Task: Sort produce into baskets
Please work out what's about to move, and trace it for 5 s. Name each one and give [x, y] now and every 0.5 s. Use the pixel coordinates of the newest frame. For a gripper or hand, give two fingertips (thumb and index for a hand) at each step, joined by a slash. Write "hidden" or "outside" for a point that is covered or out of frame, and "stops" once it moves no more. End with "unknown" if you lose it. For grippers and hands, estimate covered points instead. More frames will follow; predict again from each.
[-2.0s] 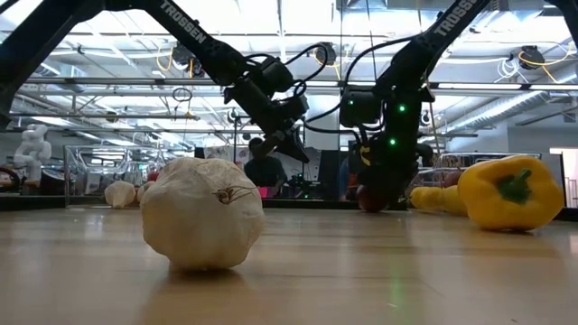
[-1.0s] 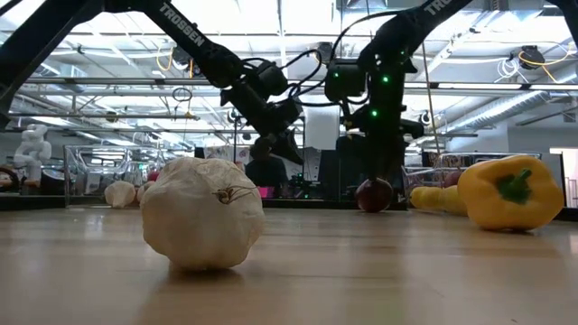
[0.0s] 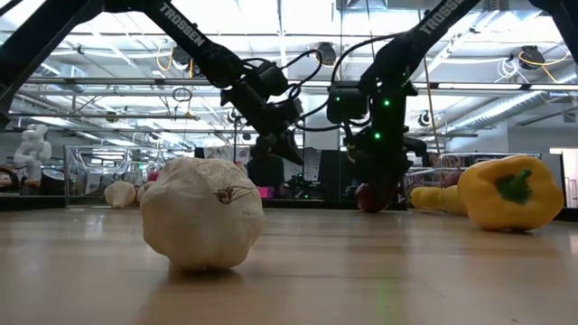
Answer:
red onion: [373, 196] [371, 196] [366, 196] [358, 196] [349, 194] [357, 194] [353, 194] [349, 194] stops
robot's left gripper: [302, 163]/[302, 163] [304, 163]/[304, 163] [304, 163]/[304, 163] [304, 163]/[304, 163] [304, 163]/[304, 163] [304, 163]/[304, 163] [293, 172]/[293, 172] [286, 184]/[286, 184] [297, 176]/[297, 176] [319, 158]/[317, 163] [322, 162]/[321, 168]
robot's right gripper: [378, 201]/[388, 195] [377, 199]/[383, 195] [374, 196]/[375, 196] [376, 199]/[376, 199] [378, 200]/[379, 199] [374, 193]/[378, 188] [378, 192]/[377, 185] [369, 204]/[368, 195] [371, 181]/[370, 166] [368, 185]/[368, 170] [369, 194]/[368, 184]

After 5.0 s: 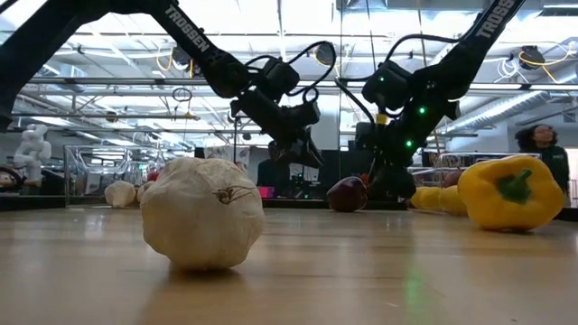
human hand: outside outside outside outside outside outside outside outside [277, 98]/[383, 4] [339, 90]/[411, 13] outside
robot's left gripper: [322, 162]/[321, 168] [329, 163]/[327, 169] [336, 160]/[335, 166] [336, 160]/[335, 166] [336, 159]/[335, 166] [337, 159]/[335, 165] [324, 156]/[323, 162] [318, 157]/[316, 163] [326, 172]/[324, 178] [326, 173]/[326, 175] [318, 161]/[318, 163]
robot's right gripper: [369, 194]/[368, 184] [371, 197]/[371, 189] [368, 200]/[368, 194] [368, 201]/[368, 196] [367, 199]/[367, 198] [365, 197]/[365, 197] [369, 190]/[369, 190] [374, 190]/[374, 189] [357, 185]/[357, 183] [357, 183]/[358, 181] [350, 160]/[350, 160]

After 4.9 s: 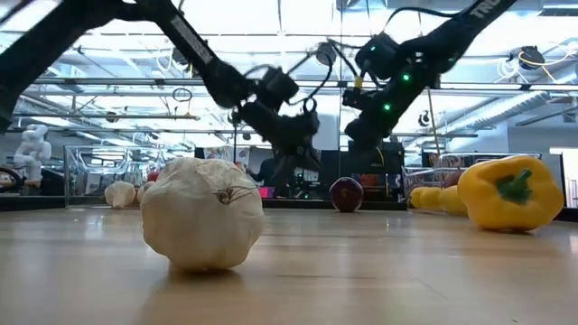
red onion: [347, 194] [356, 195] [366, 195] [376, 196] stops
robot's left gripper: [325, 169]/[324, 171] [277, 145]/[277, 145] [264, 158]/[264, 158] [266, 157]/[265, 158] [277, 151]/[277, 152] [287, 154]/[286, 154] [310, 176]/[309, 177] [331, 161]/[330, 163] [345, 161]/[344, 163] [349, 169]/[348, 171] [351, 170]/[350, 172]
robot's right gripper: [348, 156]/[349, 156] [336, 168]/[336, 168] [340, 181]/[340, 181] [346, 177]/[346, 177] [368, 188]/[368, 188] [381, 193]/[381, 193] [386, 160]/[386, 160] [401, 173]/[403, 173] [392, 180]/[407, 185] [391, 180]/[407, 185] [385, 187]/[401, 191]

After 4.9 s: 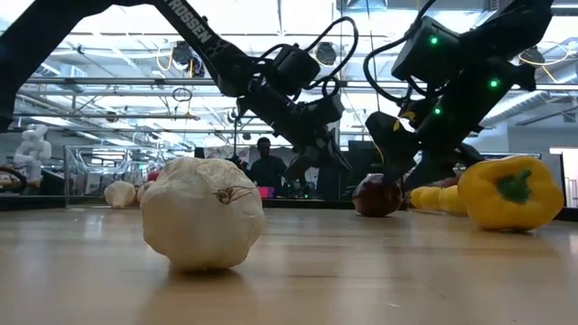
robot's left gripper: [351, 170]/[350, 173] [351, 170]/[351, 172] [352, 168]/[352, 170] [352, 168]/[352, 170] [351, 171]/[350, 173] [331, 176]/[330, 179] [309, 158]/[307, 159] [325, 180]/[323, 182] [343, 188]/[341, 190] [358, 180]/[356, 183] [356, 185]/[355, 187]
robot's right gripper: [384, 186]/[401, 191] [385, 183]/[401, 187] [390, 184]/[396, 186] [392, 186]/[392, 186] [385, 184]/[385, 184] [386, 171]/[386, 171] [401, 152]/[401, 152] [396, 169]/[396, 169] [396, 177]/[396, 177] [393, 180]/[393, 180] [409, 171]/[413, 172]

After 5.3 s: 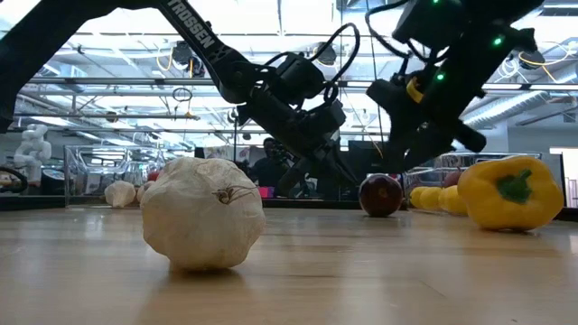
robot's left gripper: [356, 184]/[355, 186] [361, 179]/[360, 181] [358, 181]/[357, 183] [361, 181]/[360, 183] [359, 182]/[358, 184] [361, 191]/[360, 193] [364, 187]/[363, 189] [371, 183]/[370, 185] [370, 183]/[369, 185] [369, 184]/[368, 186] [353, 169]/[352, 171]
robot's right gripper: [385, 167]/[399, 172] [381, 182]/[399, 186] [381, 182]/[398, 186] [386, 184]/[403, 187] [378, 182]/[392, 186] [385, 185]/[395, 187] [386, 185]/[395, 187] [388, 186]/[397, 187] [391, 186]/[395, 186] [393, 188]/[393, 188] [391, 180]/[391, 180]

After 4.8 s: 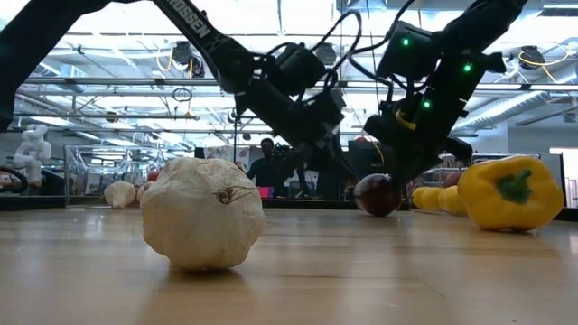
red onion: [377, 194] [379, 185] [398, 148] [419, 131] [443, 126] [469, 142] [495, 158] [499, 172] hidden hidden hidden
robot's left gripper: [357, 178]/[355, 180] [352, 168]/[351, 169] [344, 163]/[343, 165] [339, 152]/[338, 154] [337, 154]/[336, 155] [336, 155]/[335, 156] [337, 154]/[336, 156] [338, 154]/[337, 155] [336, 156]/[334, 157] [319, 116]/[318, 117] [233, 118]/[230, 117]
robot's right gripper: [394, 190]/[394, 190] [394, 167]/[394, 167] [409, 140]/[409, 140] [436, 88]/[436, 88] [451, 106]/[451, 106] [486, 128]/[486, 128] [507, 139]/[507, 139] [509, 149]/[509, 149] [492, 132]/[495, 129] [435, 52]/[438, 57] [427, 59]/[421, 70]

